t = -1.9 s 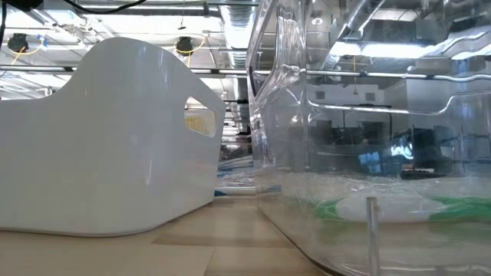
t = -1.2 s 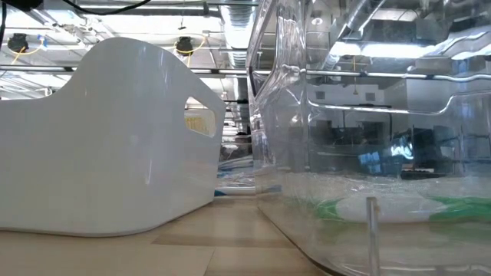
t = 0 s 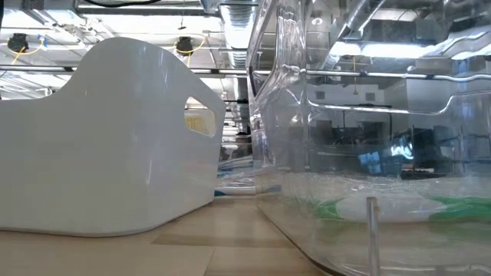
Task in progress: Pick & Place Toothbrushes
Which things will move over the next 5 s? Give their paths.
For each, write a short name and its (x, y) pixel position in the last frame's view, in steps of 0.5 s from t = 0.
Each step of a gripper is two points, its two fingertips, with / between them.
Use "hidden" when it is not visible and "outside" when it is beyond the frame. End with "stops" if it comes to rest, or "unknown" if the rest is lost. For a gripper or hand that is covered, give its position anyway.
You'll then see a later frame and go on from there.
robot's right gripper: outside outside outside/(188, 9) outside/(188, 5) (190, 7)/(192, 11) (221, 29)/(223, 31) (240, 87)/(241, 88) (245, 145)/(245, 144) (253, 152)/(254, 152) (257, 159)/(259, 159) (254, 165)/(256, 165)

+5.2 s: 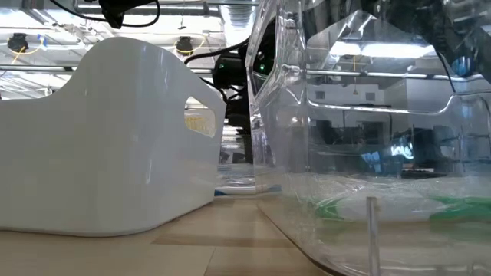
robot's right gripper: (251, 162)/(253, 162) (254, 163)/(256, 162) (252, 163)/(258, 160) (238, 126)/(246, 125) (249, 112)/(253, 113) (252, 103)/(253, 104) (253, 91)/(252, 93) (250, 84)/(249, 87) (253, 78)/(251, 82) (267, 96)/(265, 96) (300, 84)/(300, 87)

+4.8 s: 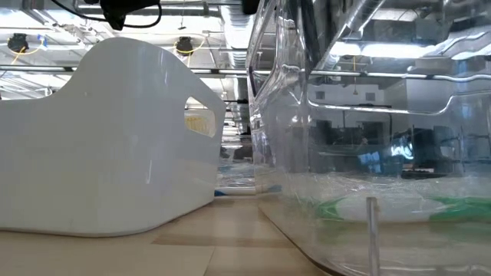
robot's right gripper: (285, 95)/(283, 96) (331, 95)/(335, 101) (344, 110)/(350, 117) (343, 113)/(349, 117) (349, 160)/(355, 160) (354, 171)/(361, 170) (365, 168)/(365, 168) (372, 182)/(372, 182) (368, 175)/(368, 175) (348, 156)/(349, 156) (341, 162)/(352, 158)

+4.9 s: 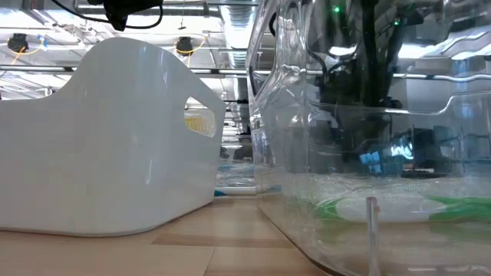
wrapped orange toothbrush: (361, 182) (361, 182) (361, 180) (365, 173) (359, 140) (308, 66) (224, 2) (127, 5) (122, 23) (118, 42) (114, 57)
robot's left gripper: outside outside (169, 1)/outside (169, 0)/outside (169, 1)/outside (169, 1)/outside (165, 9)/outside (154, 4)/outside outside outside outside
robot's right gripper: (343, 161)/(353, 158) (350, 186)/(360, 179) (351, 188)/(354, 186) (364, 185)/(365, 185) (356, 144)/(356, 144) (289, 77)/(290, 77) outside (109, 11)/(109, 11) (117, 30)/(117, 30) (113, 73)/(113, 73) (107, 68)/(107, 68)

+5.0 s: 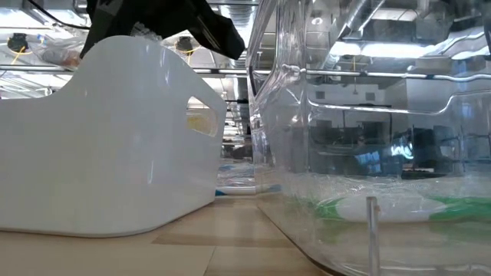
wrapped orange toothbrush: (114, 57) (83, 95) hidden hidden hidden hidden hidden hidden hidden hidden hidden
white plastic bin: (110, 145) (114, 146) (124, 150) (120, 149) (117, 148) stops
robot's right gripper: (107, 68)/(107, 68) (103, 97)/(103, 97) (116, 157)/(119, 157) (94, 147)/(125, 157) (92, 70)/(131, 95) (218, 28)/(229, 37) (268, 32)/(271, 34) (291, 38)/(291, 38) (294, 65)/(294, 65) (270, 86)/(270, 86) (275, 126)/(275, 126)

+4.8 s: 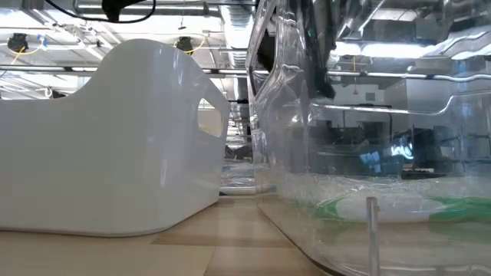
robot's left gripper: outside (173, 19)/(174, 12) (182, 32)/(184, 26) (182, 31)/(184, 26) (182, 31)/(184, 25) (183, 30)/(184, 24) (183, 30)/(184, 24) (182, 23)/(183, 17) stops
robot's right gripper: (275, 117)/(275, 117) (279, 136)/(279, 136) (265, 151)/(260, 149) (257, 156)/(248, 149) (276, 192)/(266, 185) (273, 187)/(272, 186) (261, 127)/(261, 127) (292, 55)/(292, 55) (328, 109)/(328, 109) (338, 136)/(339, 136) (348, 166)/(348, 166)

